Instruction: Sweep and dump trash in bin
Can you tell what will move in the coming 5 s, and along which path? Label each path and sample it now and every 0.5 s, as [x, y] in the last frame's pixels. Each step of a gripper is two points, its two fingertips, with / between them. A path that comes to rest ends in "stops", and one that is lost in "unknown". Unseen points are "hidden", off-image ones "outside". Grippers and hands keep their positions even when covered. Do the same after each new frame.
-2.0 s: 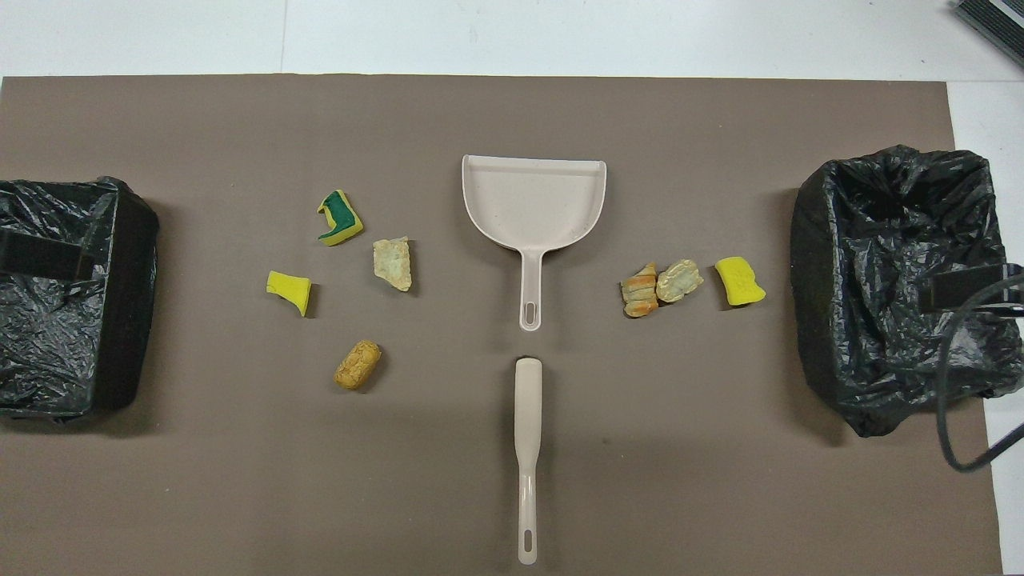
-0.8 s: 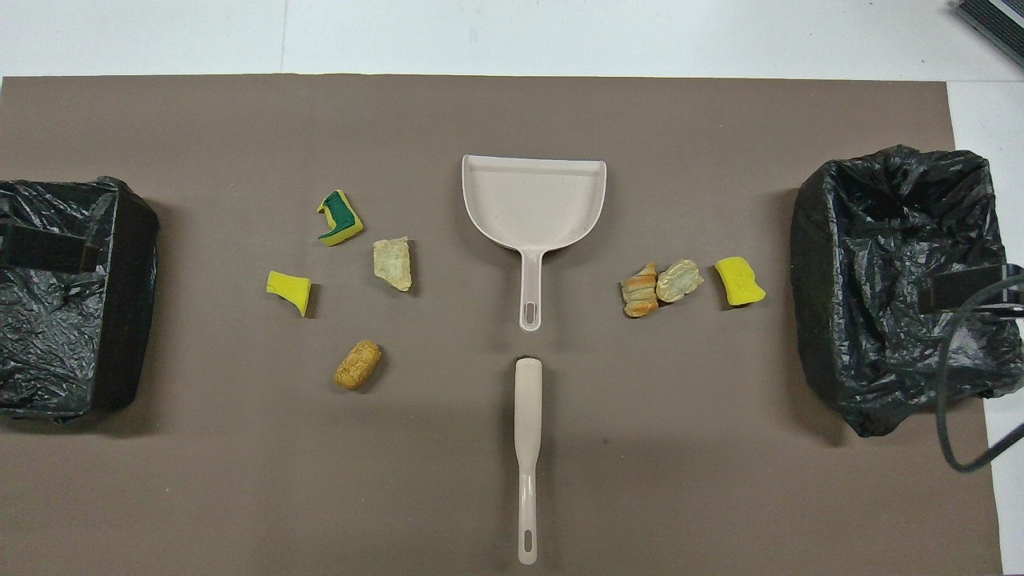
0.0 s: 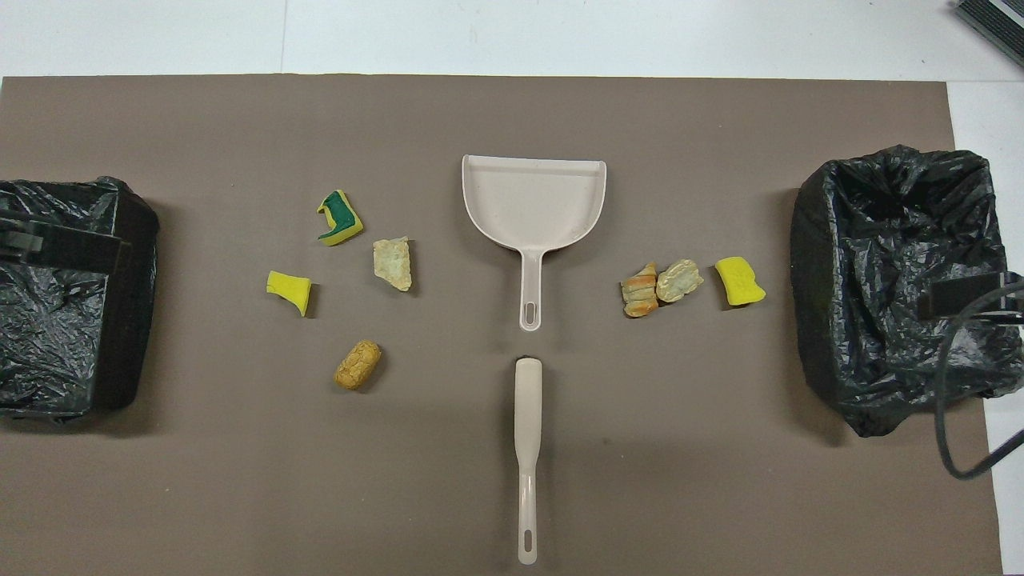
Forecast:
beige hand brush: [528, 454] [528, 454] [528, 454] [528, 454] [528, 454] [528, 454] [528, 454] [496, 441] [399, 401] [287, 344] [263, 329]
robot's left gripper: [117, 254]/[13, 234] [192, 269]/[93, 242] [401, 362]/[313, 335] [544, 453]/[470, 433] [564, 495]/[503, 480] [546, 518]/[506, 511] [540, 508]/[506, 502] [504, 487]/[487, 485] [415, 449]/[397, 452] [303, 379]/[284, 384] [276, 373]/[258, 377]
robot's right gripper: outside/[926, 307] [1022, 317]/[923, 309] [1021, 317]/[923, 309] [1016, 321]/[919, 313] [967, 320]/[877, 314] [917, 313]/[832, 311] [916, 314]/[831, 312] [912, 305]/[828, 303] [786, 269]/[708, 265] [612, 261]/[548, 250] [561, 292]/[502, 285]

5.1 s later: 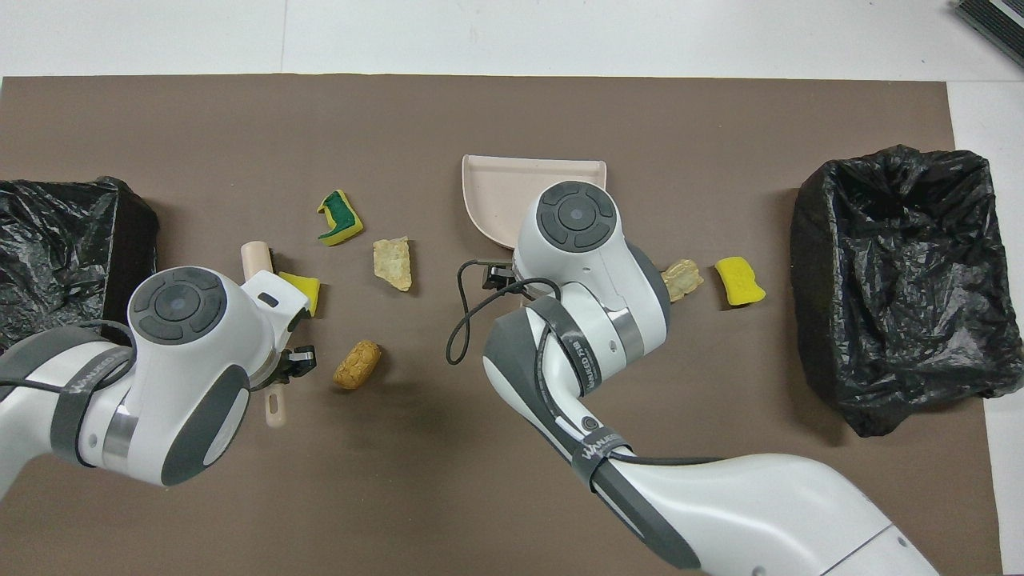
beige dustpan: [533, 216] [534, 212] [536, 207] [521, 247] [494, 297] [484, 302] [493, 302] [496, 301] [490, 316] [485, 325] [485, 326]
beige hand brush: [264, 330] [280, 312] [256, 280] [249, 260] [314, 274] [393, 308] [440, 350] [436, 369] [381, 421] [348, 438] [378, 402]
green and yellow sponge piece: [339, 218] [339, 214] [337, 207] [333, 210] [371, 217] [449, 236] [487, 268] [507, 273] [500, 284] stops
small yellow sponge piece: [299, 291] [332, 293] [342, 294] [342, 294] [350, 299] [401, 331] [432, 333] hidden [446, 358] [446, 370] [446, 371]
large pastry chunk: [392, 262] [392, 262] [392, 262] [392, 262] [398, 265] [439, 287] [481, 322] [497, 329] [501, 342] stops
brown oblong nugget: [357, 365] [357, 365] [357, 365] [357, 365] [357, 365] [357, 365] hidden [357, 365] hidden [357, 365] [383, 340]
robot's left gripper: [282, 373]/[263, 377] [305, 369]/[287, 369] [245, 335]/[227, 333] [241, 309]/[224, 305] [301, 320]/[285, 314] [375, 357]/[360, 350] [430, 404]/[414, 398] [450, 416]/[432, 416] [407, 464]/[388, 472] [387, 474]/[372, 487] [420, 427]/[408, 440]
robot's right gripper: [562, 295]/[504, 288] [548, 294]/[518, 290] [579, 273]/[557, 277] [603, 287]/[591, 306] [580, 313]/[574, 333] [574, 321]/[567, 341] [578, 321]/[571, 341] stops

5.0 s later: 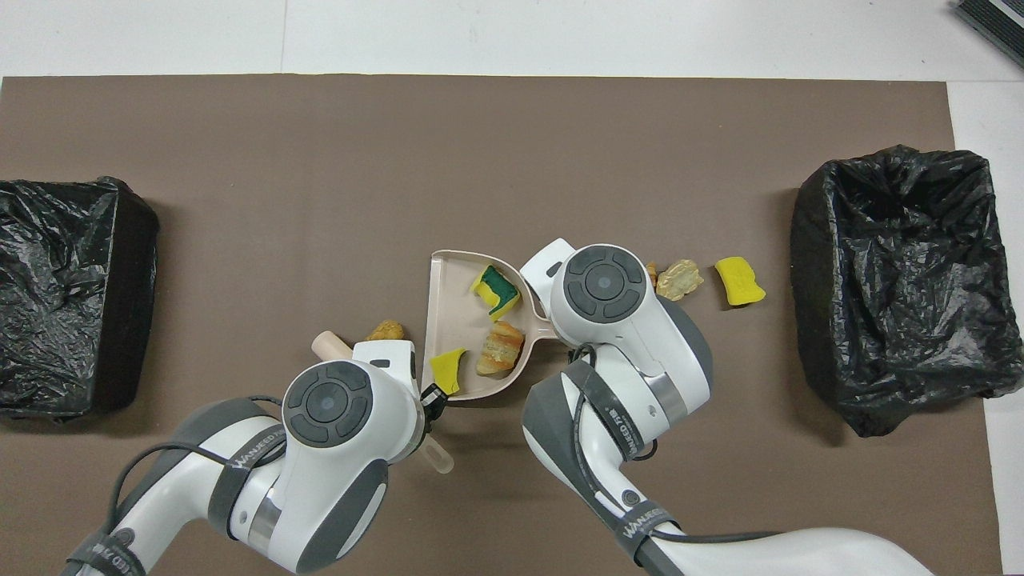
beige dustpan: [485, 326] [486, 322] [490, 319] [543, 295] [651, 260] [843, 257] [1003, 309] [1014, 291] [1017, 296] [1007, 290] [928, 253]
beige hand brush: [379, 400] [430, 387] [438, 387] [431, 405] [449, 432] [489, 486] [505, 507] stops
green and yellow sponge piece: [496, 291] [501, 291] [507, 290] [560, 265] [668, 228] [848, 226] hidden [970, 258] [912, 235] [912, 235] hidden
small yellow sponge piece: [446, 371] [462, 362] [470, 355] [507, 333] [601, 300] [782, 298] [953, 353] [904, 339] stops
large pastry chunk: [501, 349] [503, 345] [506, 341] [553, 320] [653, 288] [836, 291] [1003, 339] [961, 324] [930, 314] stops
brown oblong nugget: [384, 339] [437, 300] [466, 274] [518, 246] [623, 202] [811, 196] [970, 252] [892, 246] [874, 245] stops
robot's left gripper: [421, 425]/[409, 438] [455, 435]/[438, 439] [461, 431]/[443, 432] [431, 448]/[411, 449] [463, 481]/[445, 483] [507, 540]/[489, 543] [518, 562]/[500, 564] [511, 562]/[494, 564] [513, 563]/[495, 564] [530, 549]/[473, 553] [522, 475]/[455, 475]
robot's right gripper: [577, 319]/[576, 340] [578, 320]/[576, 341] [578, 320]/[576, 341] [608, 309]/[605, 330] [748, 271]/[741, 294] [977, 288]/[968, 312] outside outside outside outside outside

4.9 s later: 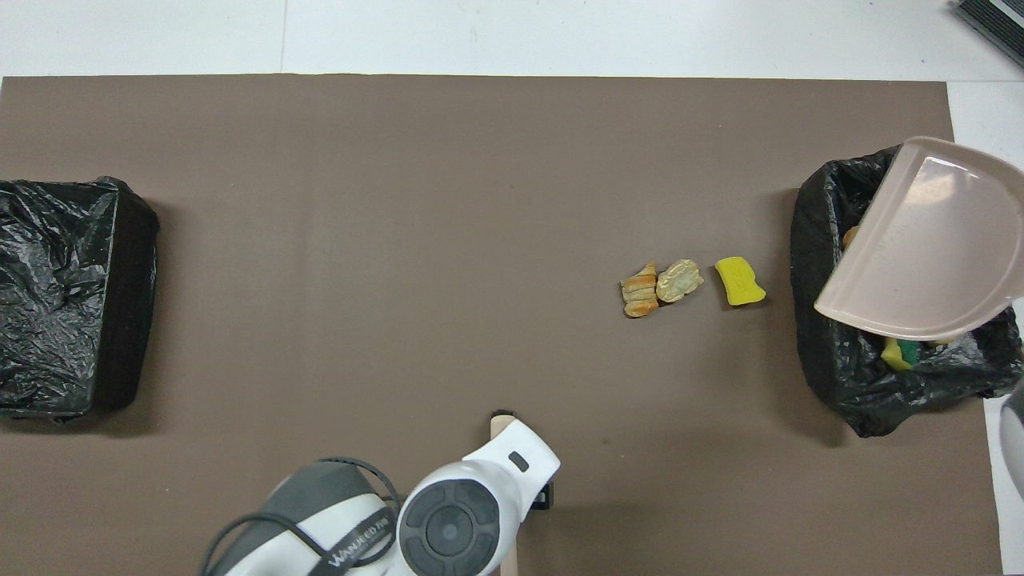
beige dustpan: [947, 256] [783, 227] [642, 210] [545, 200] [501, 206] [498, 212] stops
robot's left gripper: [527, 488]/[461, 489] [435, 360]/[356, 353] [238, 277]/[140, 265] [123, 260]/[20, 241] [103, 251]/outside [100, 276]/outside [97, 304]/outside [132, 282]/[28, 261] [356, 245]/[275, 234] [493, 264]/[426, 262] [513, 273]/[452, 274]
robot's right gripper: outside [870, 303]/[843, 318] [661, 280]/[636, 283] [560, 273]/[538, 273] [512, 280]/[491, 280] [512, 288]/[492, 288] [545, 283]/[483, 284] [556, 375]/[482, 381] [532, 520]/[462, 527] outside [534, 565]/[475, 571]

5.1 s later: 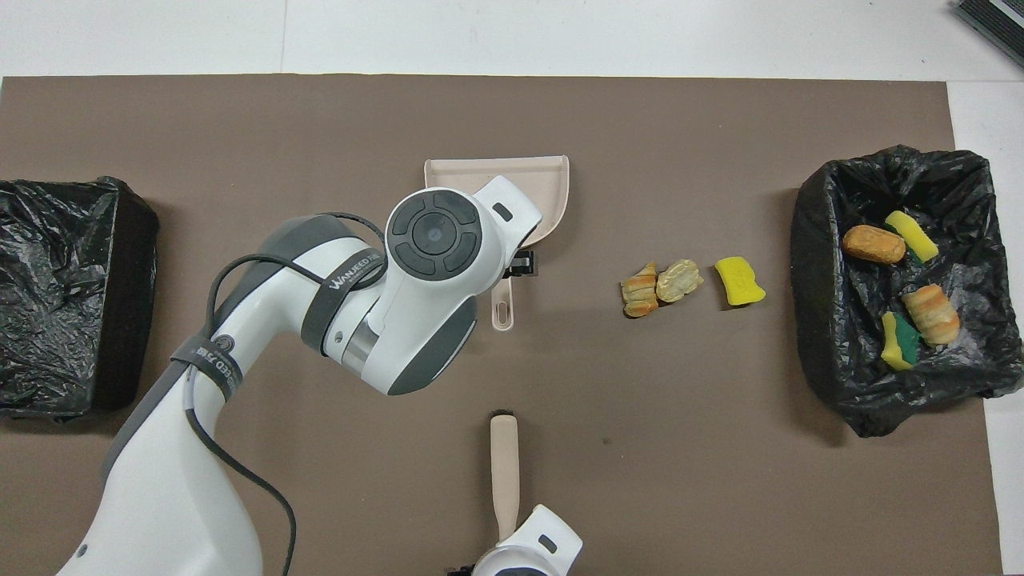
beige dustpan: [498, 214] [497, 214] [496, 213] [491, 214] [479, 225] [479, 248] [482, 266] [490, 294] [504, 333] [504, 337] [506, 341]
beige hand brush: [506, 509] [506, 508] [517, 499] [552, 475] [671, 398] [756, 336] [772, 325] [724, 336] [657, 350] [639, 359] [569, 389]
striped pastry piece: [640, 291] [640, 291] [640, 291] [640, 291] [640, 291] [640, 291] [640, 291] [617, 319] [571, 369] [557, 362] [521, 379]
pale pastry piece: [678, 280] [678, 280] [678, 280] [678, 280] [678, 280] [678, 280] [678, 280] [638, 292] [557, 316] [541, 322] [498, 331]
yellow sponge piece: [739, 282] [739, 282] [739, 282] [739, 282] [739, 282] [739, 281] [732, 282] [689, 292] [619, 304] [602, 309] [535, 338]
robot's left gripper: [517, 277]/[456, 278] [517, 269]/[467, 272] [509, 276]/[478, 278] [495, 278]/[475, 276] [449, 294]/[430, 283] [429, 296]/[414, 280] [417, 311]/[408, 293] [429, 335]/[422, 315] [428, 365]/[422, 346] stops
robot's right gripper: [532, 565]/[477, 570] [514, 566]/[497, 568] [524, 556]/[507, 557] [592, 517]/[574, 517] [693, 445]/[674, 445] [794, 381]/[776, 384] [780, 379]/[762, 382] [675, 403]/[658, 406] [679, 399]/[662, 400] [644, 418]/[627, 420] [570, 446]/[554, 448]

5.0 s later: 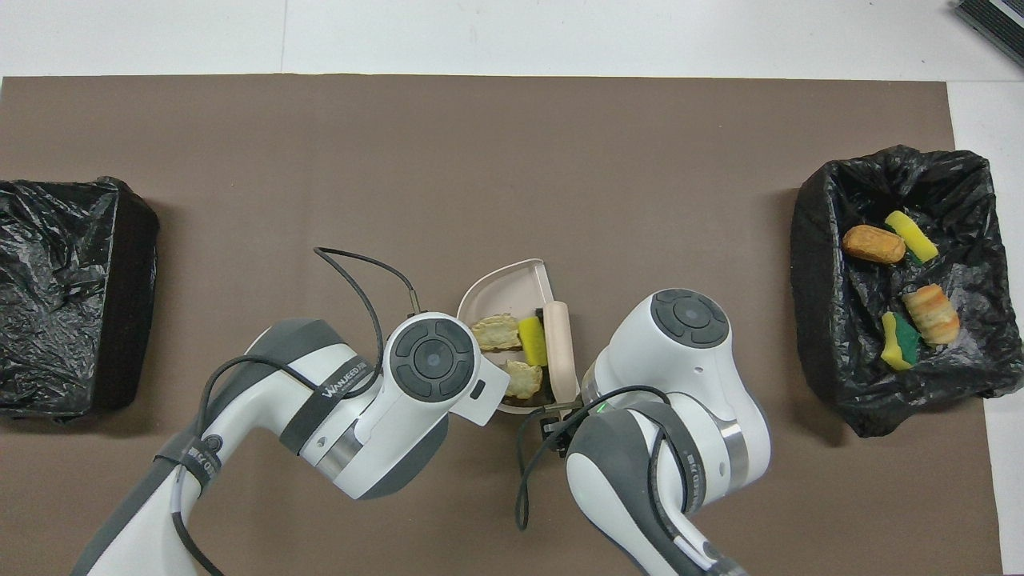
beige dustpan: [506, 341] [506, 341] [508, 341] [509, 341] [509, 341] [509, 340] [508, 337] [474, 310] [346, 242] [197, 238] [72, 248]
beige hand brush: [566, 390] [599, 380] [596, 395] [565, 434] [544, 479] [539, 491] [548, 497] [552, 496] [539, 497] stops
striped pastry piece: [520, 379] [514, 371] [513, 372] [509, 374] [501, 376] [502, 375] [503, 370] [469, 343] [344, 281] [197, 283] [72, 296]
pale pastry piece: [496, 331] [490, 330] [490, 330] [490, 330] [490, 330] [490, 329] [490, 326] [456, 300] [330, 236] [182, 235] [56, 246]
yellow sponge piece: [533, 339] [558, 332] [562, 344] [542, 368] [536, 382] [543, 371] [548, 350] [514, 321] [394, 256] [251, 258] [128, 272]
robot's left gripper: [430, 371]/[425, 351] [430, 371]/[426, 351] [431, 371]/[426, 351] [432, 370]/[428, 350] [432, 370]/[428, 350] [433, 368]/[428, 348] [419, 355]/[413, 336] [377, 323]/[372, 303] [268, 282]/[260, 261] [63, 266]/[56, 242] outside
robot's right gripper: [571, 446]/[554, 447] [624, 443]/[606, 444] [606, 455]/[588, 456] [575, 524]/[556, 526] [549, 557]/[530, 557] outside outside [550, 570]/[530, 567] [545, 564]/[527, 563] [554, 550]/[537, 551] [570, 504]/[519, 506]

